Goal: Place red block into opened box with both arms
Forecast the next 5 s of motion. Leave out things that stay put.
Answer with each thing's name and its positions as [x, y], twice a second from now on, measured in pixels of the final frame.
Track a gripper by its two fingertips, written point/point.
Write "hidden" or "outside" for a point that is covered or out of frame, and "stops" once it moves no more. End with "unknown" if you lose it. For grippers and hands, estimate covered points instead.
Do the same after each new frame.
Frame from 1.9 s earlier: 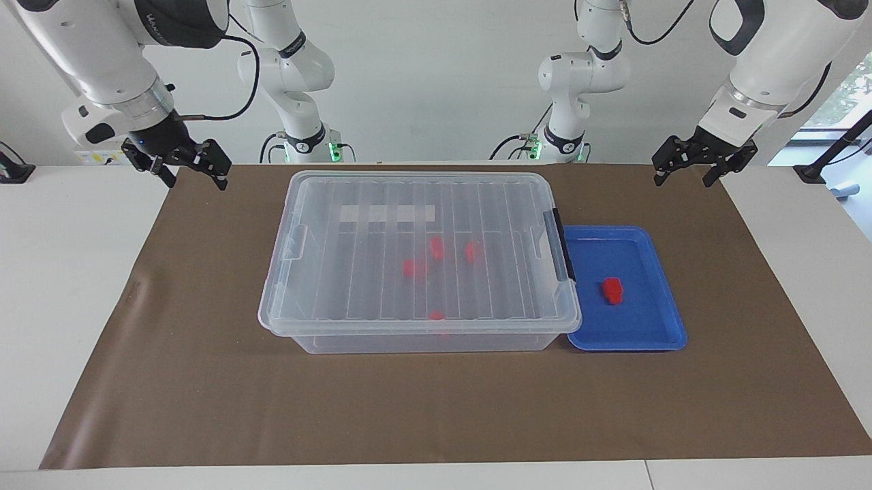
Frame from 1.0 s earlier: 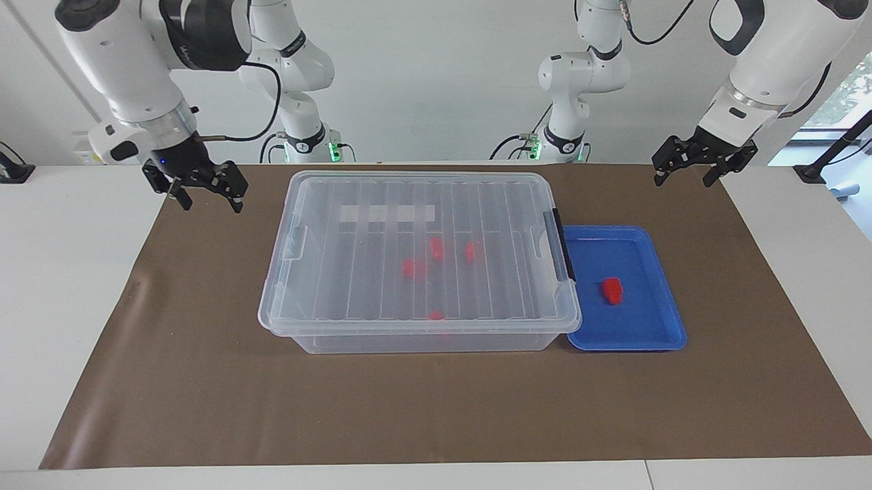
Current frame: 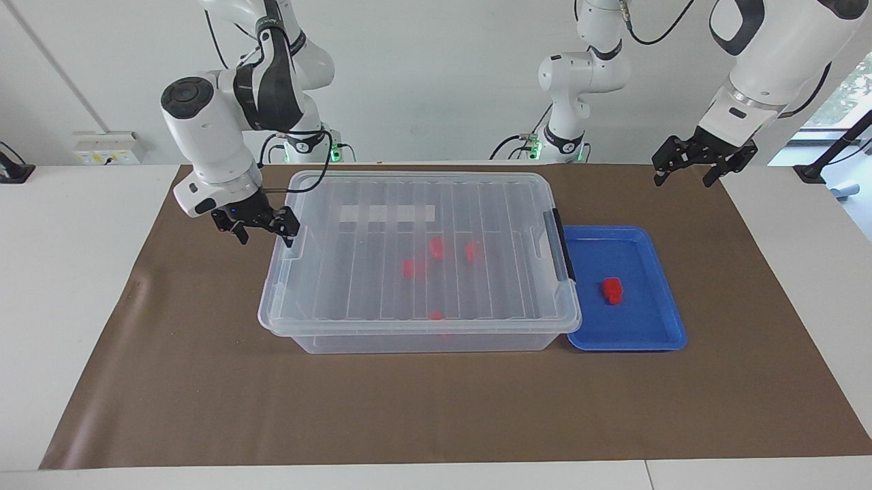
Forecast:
clear plastic lid: [420, 249] [405, 248] [378, 248] [348, 247] [330, 246] [317, 246] [306, 246] stops
red block: [612, 290] [612, 290] [612, 290] [612, 290] [612, 290] [612, 290] [612, 290] [613, 290] [618, 288] [632, 268] [642, 238]
robot's left gripper: [663, 180]/[708, 181] [663, 180]/[708, 181] [663, 180]/[708, 181] [663, 180]/[708, 181] [658, 190]/[704, 191] [630, 239]/[671, 240] [604, 281]/[641, 281] [599, 285]/[634, 286] [608, 287]/[621, 287] [625, 264]/[639, 264] [638, 225]/[653, 226]
robot's right gripper: [247, 242]/[289, 245] [233, 243]/[274, 246] [203, 246]/[246, 246] [174, 245]/[217, 242] [154, 244]/[199, 240] [140, 243]/[185, 238] [129, 241]/[175, 237] [126, 241]/[172, 236] [134, 233]/[181, 227] [164, 190]/[214, 187] [178, 188]/[228, 186]

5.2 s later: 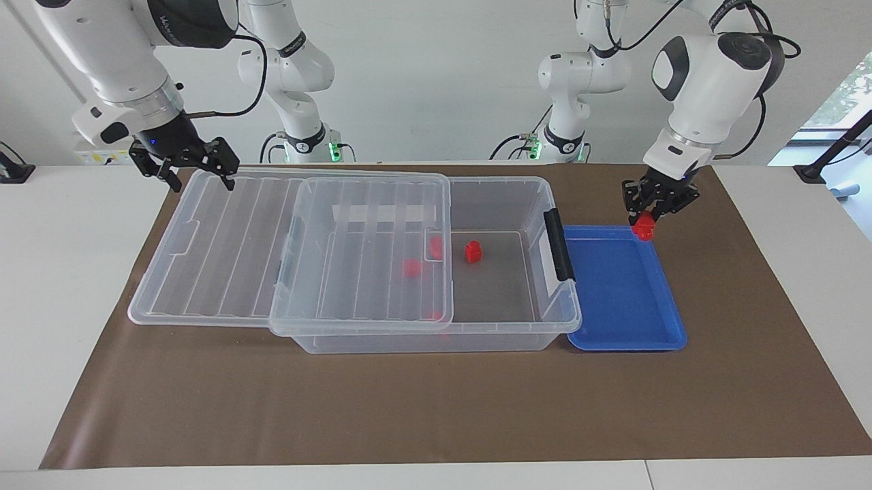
clear plastic lid: [300, 246] [300, 246] [300, 246] [300, 246] [300, 246] [300, 246] [300, 246] [300, 246] [300, 246] [316, 247] [350, 248]
red block: [643, 226] [562, 226] [505, 273] [493, 290] stops
robot's left gripper: [613, 216]/[629, 217] [534, 235]/[549, 235] [498, 272]/[512, 272] [487, 289]/[500, 289] [483, 287]/[511, 287] [495, 250]/[535, 248] [556, 228]/[599, 225] [620, 232]/[664, 230] [639, 204]/[685, 203] [645, 191]/[692, 191] [646, 192]/[693, 192]
robot's right gripper: [180, 188]/[229, 187] [180, 187]/[229, 186] [185, 188]/[234, 186] [186, 188]/[235, 186] [187, 188]/[236, 186] [198, 191]/[229, 189] [151, 204]/[151, 204] [143, 226]/[144, 226] [158, 241]/[159, 241] [174, 244]/[174, 244] [210, 249]/[211, 249]

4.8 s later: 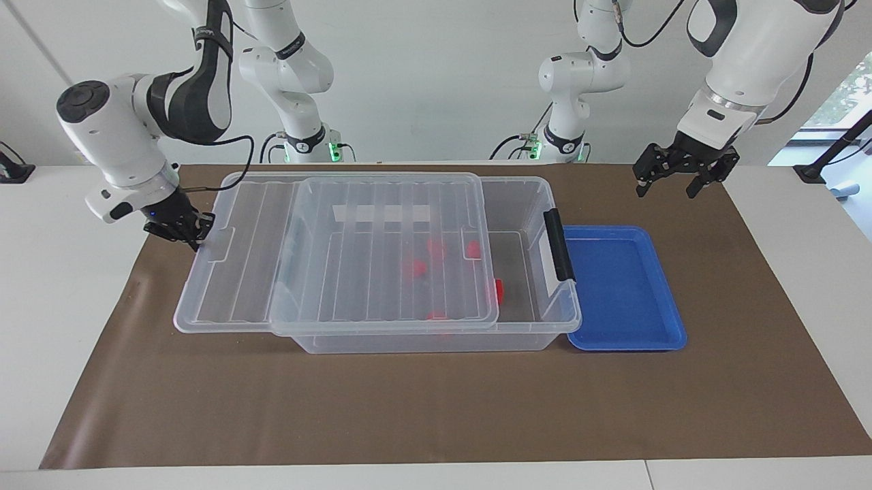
clear plastic lid: [342, 248] [367, 248] [399, 248] [409, 248] stops
robot's left gripper: [645, 192]/[692, 192] [652, 191]/[699, 192] [660, 191]/[707, 192] stops
robot's right gripper: [197, 248]/[198, 248] [232, 250]/[233, 250] [256, 249]/[256, 249] [268, 247]/[268, 247] [271, 247]/[271, 247] [249, 225]/[250, 225] [207, 181]/[221, 182] [186, 176]/[233, 181] stops

